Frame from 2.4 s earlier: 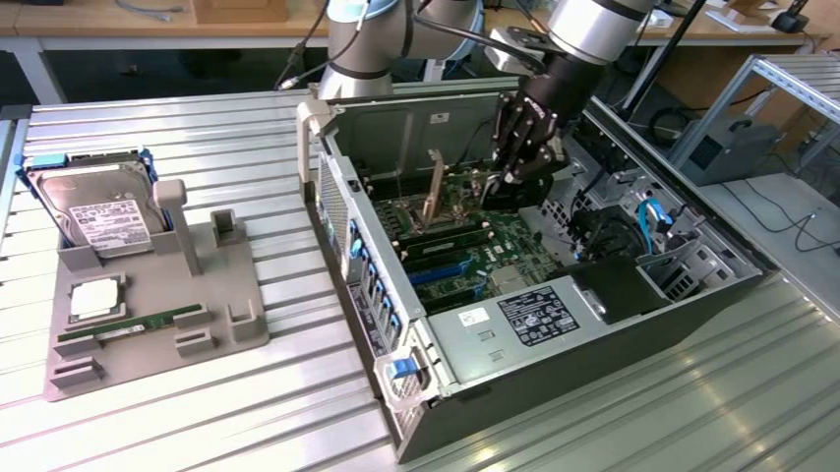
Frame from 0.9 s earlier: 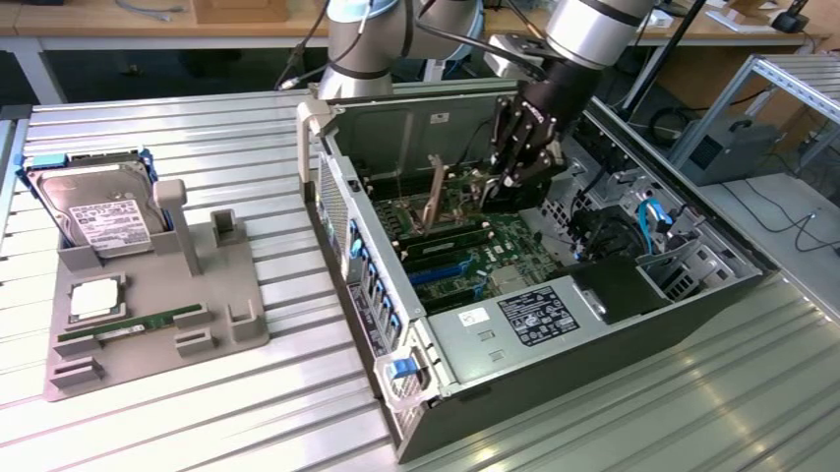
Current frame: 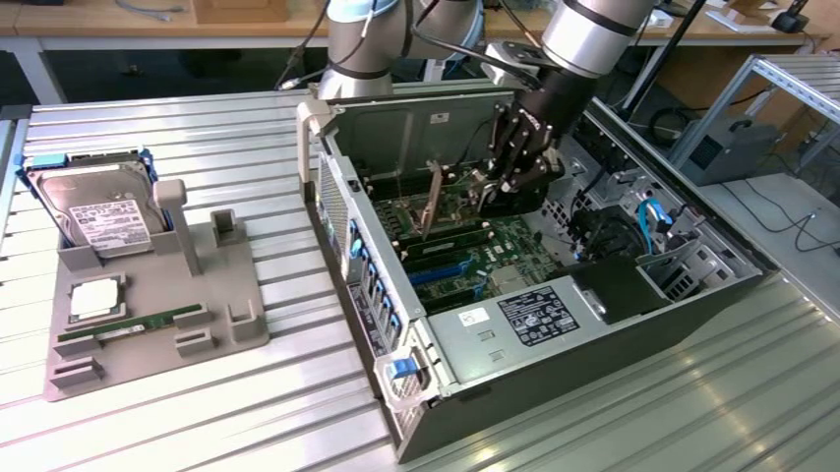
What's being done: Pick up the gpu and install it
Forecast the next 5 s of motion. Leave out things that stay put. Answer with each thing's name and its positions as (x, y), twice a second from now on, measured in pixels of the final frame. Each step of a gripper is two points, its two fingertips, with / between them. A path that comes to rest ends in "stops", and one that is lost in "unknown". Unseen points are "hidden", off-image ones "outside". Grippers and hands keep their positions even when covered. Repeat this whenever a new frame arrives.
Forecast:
graphics card with metal bracket: (484, 199) (483, 203) (482, 205) (480, 208) (478, 209) (478, 212) (478, 216) (476, 220) (473, 225) (469, 230) (465, 232)
gripper: (489, 190)/(495, 200) (488, 194)/(493, 204) (487, 199)/(492, 209) (482, 199)/(487, 209) (482, 201)/(488, 210) (485, 205)/(491, 215) (484, 206)/(490, 216) (484, 213)/(490, 223) (480, 217)/(487, 228) (475, 221)/(481, 231) (471, 222)/(477, 232)

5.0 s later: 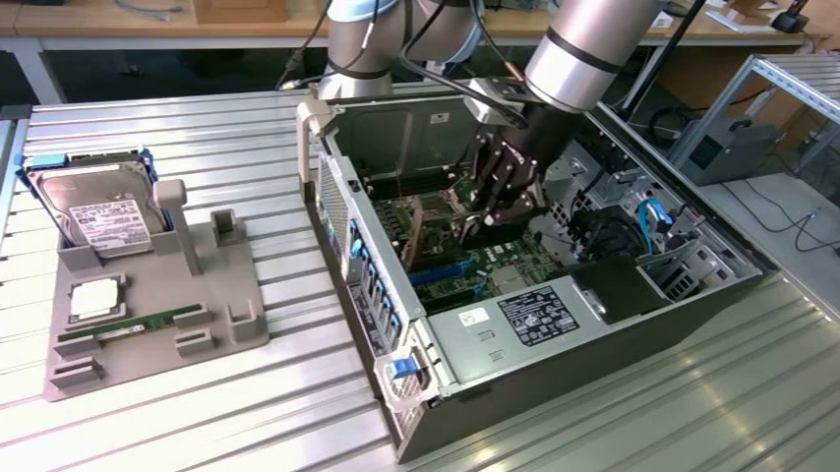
graphics card with metal bracket: (465, 232) (461, 233) (456, 234) (451, 237) (449, 245) (447, 251) (444, 255) (442, 257) stops
gripper: (471, 222)/(477, 232) (468, 223)/(474, 234) (459, 227)/(465, 238) (454, 229)/(460, 240) (453, 236)/(458, 248) (445, 242)/(450, 253) (442, 245)/(448, 257) (438, 247)/(444, 259) stops

